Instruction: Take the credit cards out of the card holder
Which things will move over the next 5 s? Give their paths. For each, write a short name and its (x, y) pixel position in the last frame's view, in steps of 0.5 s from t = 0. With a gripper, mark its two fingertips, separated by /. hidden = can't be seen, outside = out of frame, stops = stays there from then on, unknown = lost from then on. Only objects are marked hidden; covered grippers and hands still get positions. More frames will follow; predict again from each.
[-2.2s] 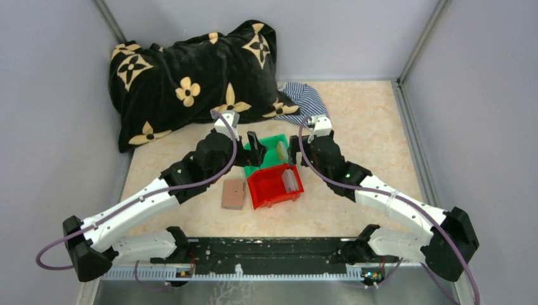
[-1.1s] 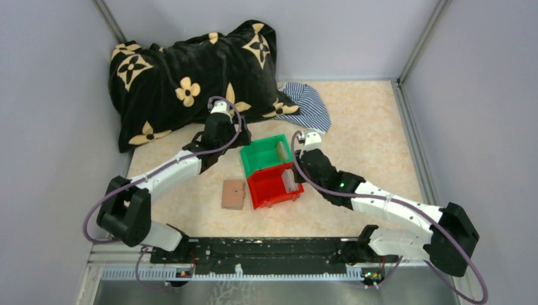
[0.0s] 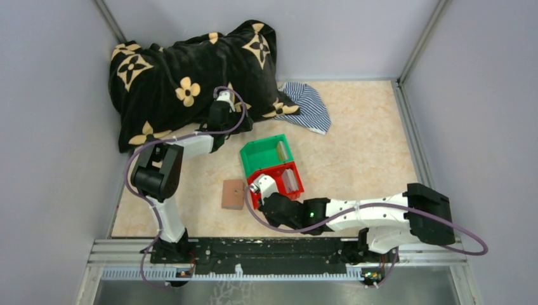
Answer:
green bin: (266, 154) (266, 154) (264, 156) (262, 153) (259, 147) (254, 138) (253, 138) (259, 139) stops
red bin: (275, 185) (275, 185) (279, 185) (280, 180) (282, 168) (284, 147) (285, 144) (291, 145) stops
gold card stack: (282, 151) (282, 151) (277, 150) (270, 150) (263, 147) (257, 138) (257, 138) (262, 139) stops
grey card stack: (289, 180) (289, 180) hidden hidden (290, 161) (286, 143) (286, 141) (293, 141) hidden hidden hidden
robot's left gripper: (233, 124)/(251, 121) (234, 136)/(252, 133) (236, 139)/(254, 137) (237, 139)/(255, 136) (240, 130)/(258, 127) (241, 140)/(260, 138) (242, 136)/(260, 135) (246, 126)/(264, 125) (243, 128)/(261, 126) (239, 134)/(257, 132) (232, 145)/(250, 141)
robot's right gripper: (264, 212)/(264, 212) (282, 208)/(282, 208) (290, 201)/(290, 201) (298, 195)/(298, 195) (299, 184)/(299, 184) (299, 159)/(299, 159) (300, 148)/(300, 148) (286, 135)/(286, 135) (284, 154)/(284, 154) (286, 148)/(286, 148) (279, 136)/(279, 136)

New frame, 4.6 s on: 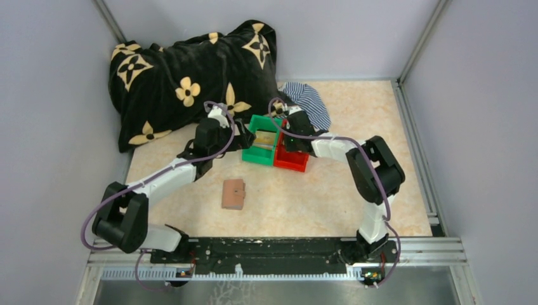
brown card holder: (234, 194) (234, 194) (235, 205) (235, 209) (235, 210) (235, 210) (235, 210) (252, 199) (265, 194) hidden (273, 185)
robot's left gripper: (236, 138)/(255, 135) (230, 158)/(248, 154) (235, 186)/(252, 182) (238, 178)/(255, 175) (232, 184)/(247, 179) (215, 171)/(226, 166) (200, 162)/(212, 154) (202, 162)/(216, 154) (213, 164)/(230, 157) (206, 154)/(223, 148) (207, 155)/(225, 149)
robot's right gripper: (285, 146)/(285, 146) (273, 141)/(274, 140) (263, 181)/(267, 179) (265, 181)/(268, 179) (258, 183)/(260, 182) (235, 186)/(235, 186) (232, 209)/(232, 209) (249, 197)/(249, 197) (265, 197)/(265, 197) (256, 210)/(256, 210) (287, 198)/(287, 198)

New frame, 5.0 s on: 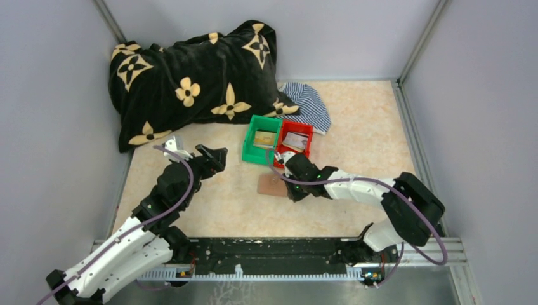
robot's left gripper: (207, 155)/(225, 149) (210, 155)/(227, 148) (209, 156)/(227, 150) (218, 161)/(237, 155) (243, 169)/(262, 172) (265, 176)/(279, 186) (270, 184)/(283, 196) (269, 184)/(278, 191) (274, 185)/(274, 185) (270, 183)/(270, 183) (260, 184)/(260, 184)
robot's right gripper: (289, 196)/(289, 196) (269, 178)/(269, 178) (260, 177)/(260, 177) (277, 197)/(277, 197) (288, 184)/(288, 184) (288, 188)/(288, 188) (286, 189)/(286, 189) stops

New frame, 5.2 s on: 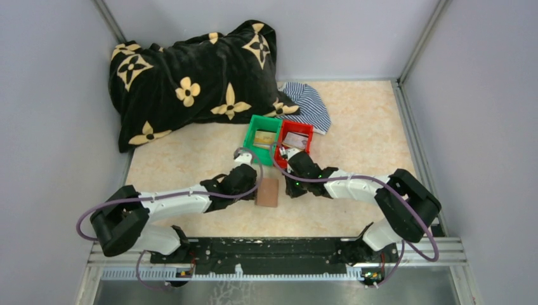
brown card holder: (267, 192) (269, 192) (269, 192) (269, 192) (269, 192) (269, 192) (271, 192) (273, 192) (278, 192) (283, 191) (285, 190)
robot's left gripper: (249, 188)/(256, 189) (233, 183)/(253, 182) (250, 174)/(267, 174) (273, 183)/(285, 185) (266, 188)/(278, 189) (252, 191)/(265, 191) (261, 192)/(273, 193) (270, 190)/(281, 191) (285, 185)/(296, 187) (291, 185)/(303, 187) (290, 185)/(303, 187)
robot's right gripper: (287, 192)/(287, 192) (290, 193)/(290, 193) (289, 188)/(289, 188) (292, 186)/(292, 186) (294, 186)/(294, 186) (293, 187)/(293, 187) (293, 186)/(293, 186) (293, 184)/(293, 184) (300, 176)/(300, 176) (311, 172)/(311, 172) (306, 187)/(306, 187)

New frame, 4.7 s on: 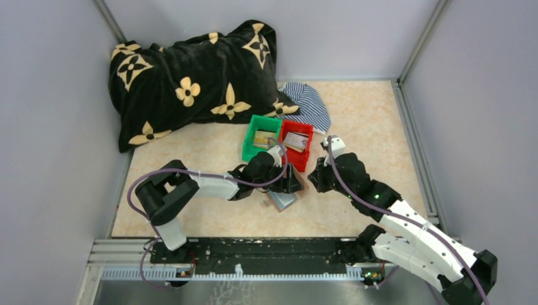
robot's left gripper: (291, 185)/(303, 187) (290, 185)/(302, 187) (284, 186)/(296, 187) (269, 189)/(281, 191) (267, 194)/(278, 196) (269, 188)/(279, 191) (270, 186)/(280, 189) (278, 199)/(287, 200) (272, 209)/(280, 206) (266, 204)/(273, 199) (261, 199)/(268, 194)
robot's right gripper: (309, 175)/(309, 175) (301, 185)/(301, 185) (300, 189)/(300, 189) (295, 189)/(295, 189) (288, 178)/(288, 178) (290, 186)/(290, 186) (292, 201)/(292, 201) (292, 204)/(292, 204) (295, 204)/(295, 204) (298, 199)/(298, 199) (297, 197)/(297, 197)

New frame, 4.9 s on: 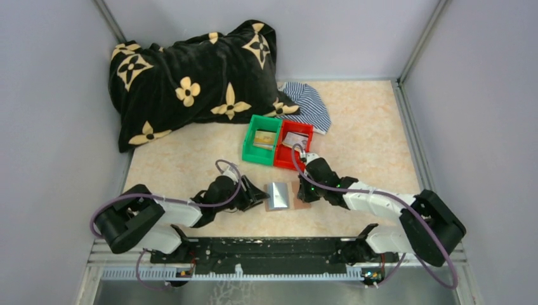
robot's left gripper: (262, 200)/(268, 195) (269, 192)/(277, 189) (262, 195)/(272, 192) (266, 195)/(276, 192) (270, 192)/(280, 189) (281, 187)/(290, 186) (291, 190)/(300, 189) (293, 194)/(302, 193) (291, 187)/(300, 187) (269, 194)/(280, 193) (269, 194)/(280, 194)

